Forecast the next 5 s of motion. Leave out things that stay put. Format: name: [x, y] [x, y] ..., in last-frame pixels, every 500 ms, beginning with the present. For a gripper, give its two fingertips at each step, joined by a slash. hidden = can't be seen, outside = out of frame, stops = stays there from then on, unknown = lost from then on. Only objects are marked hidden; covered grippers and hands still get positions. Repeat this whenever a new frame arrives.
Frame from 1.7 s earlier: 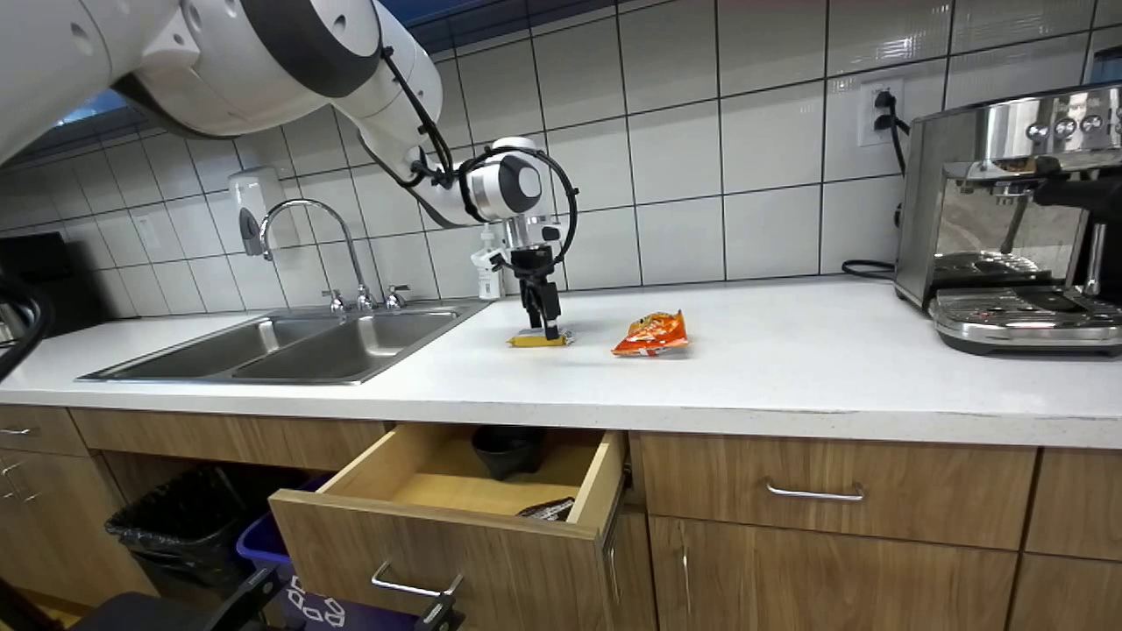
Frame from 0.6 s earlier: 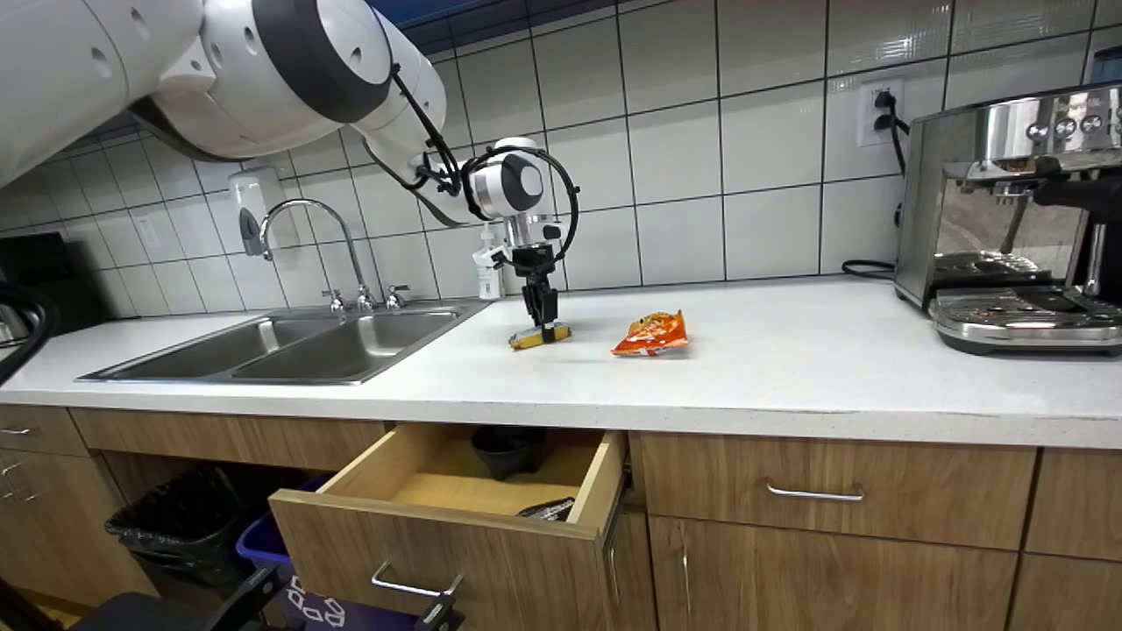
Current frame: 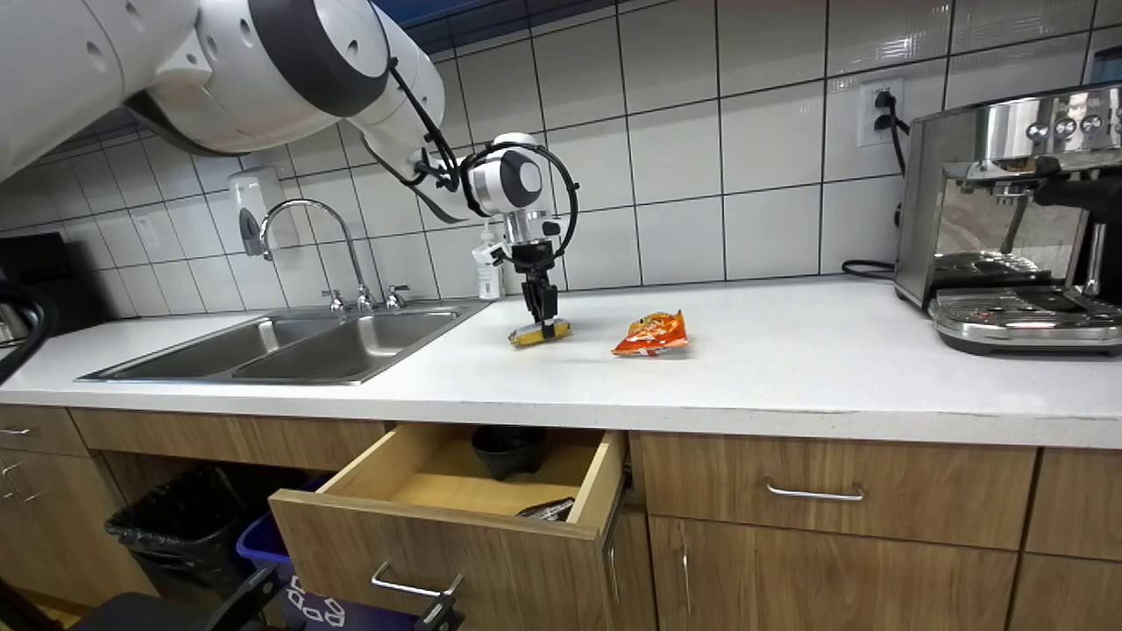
yellow snack bar: [540, 333] [528, 328] [510, 330] [487, 339] [463, 354] [440, 375] [425, 399] [421, 424] [445, 470] [468, 514] [468, 514]
gripper: [551, 338]/[544, 335] [542, 332]/[535, 329] [523, 336]/[515, 332] [499, 346]/[492, 341] [475, 362]/[468, 355] [451, 383]/[445, 375] [437, 407]/[431, 397] [432, 430]/[427, 420] [431, 445]/[425, 430] [431, 443]/[422, 420] [423, 452]/[414, 429]

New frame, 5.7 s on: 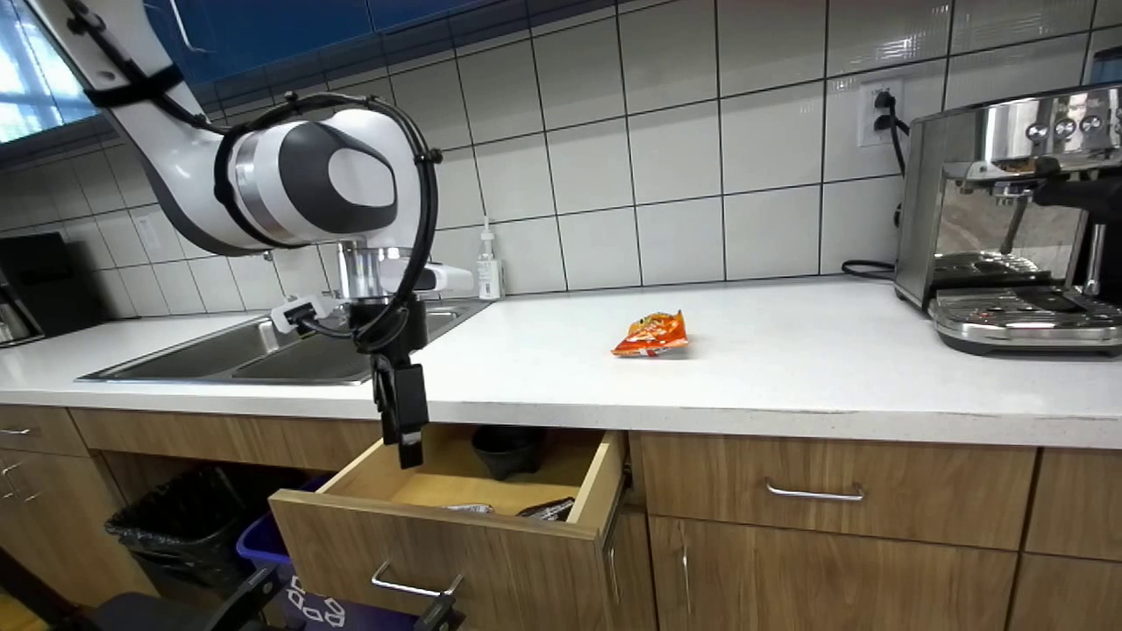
wooden drawer with metal handle: [459, 522] [459, 522] [459, 522] [459, 522] [459, 522] [459, 522] [462, 520] [471, 510] [478, 502] [485, 495] [494, 485]
black bowl: [508, 450] [508, 450] [508, 450] [508, 450] [508, 450] [508, 450] [511, 448] [522, 439] [529, 434] [534, 428] hidden
dark foil-wrapped snack: [547, 512] [547, 512] [547, 512] [547, 512] [547, 512] [547, 512] [550, 507] [561, 490] [569, 478] hidden hidden
gripper: [415, 464]/[393, 444] [417, 480]/[380, 465] [410, 498]/[360, 487] [411, 524]/[356, 516] [407, 553]/[349, 545] [416, 560]/[358, 552] [443, 543]/[390, 536] [463, 519]/[413, 512] [473, 504]/[425, 499] [484, 490]/[437, 486] [497, 474]/[452, 469]

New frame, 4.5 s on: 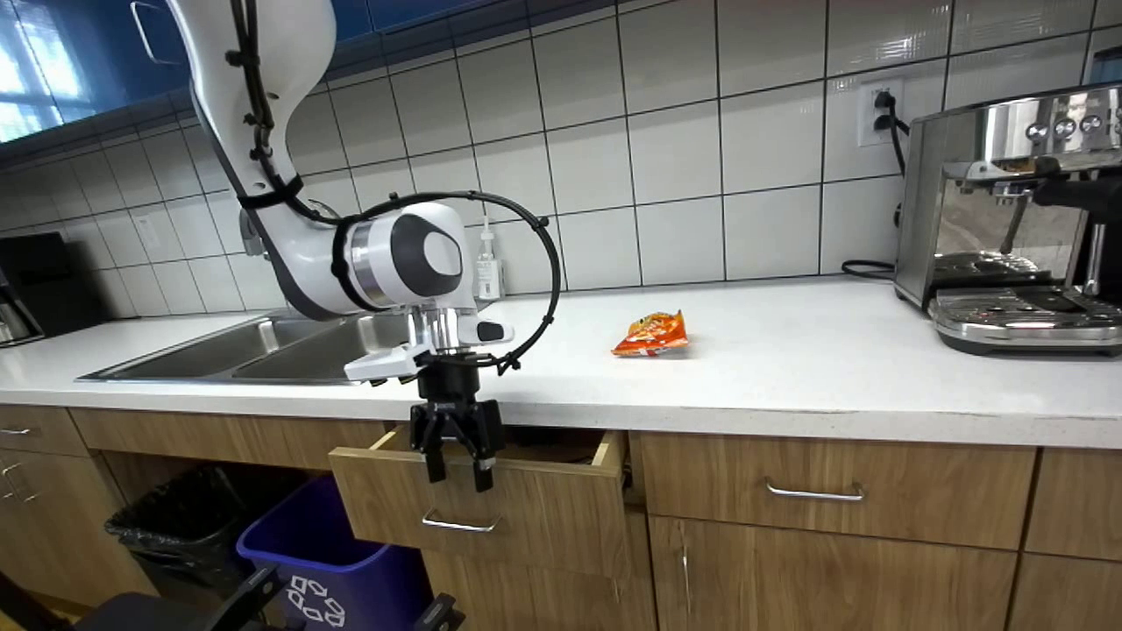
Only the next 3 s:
gripper: [485, 489]/[438, 485] [498, 472]/[454, 468] [505, 464]/[462, 460] [500, 464]/[458, 459] [484, 449]/[442, 443] [468, 422]/[423, 417] [465, 417]/[419, 412]

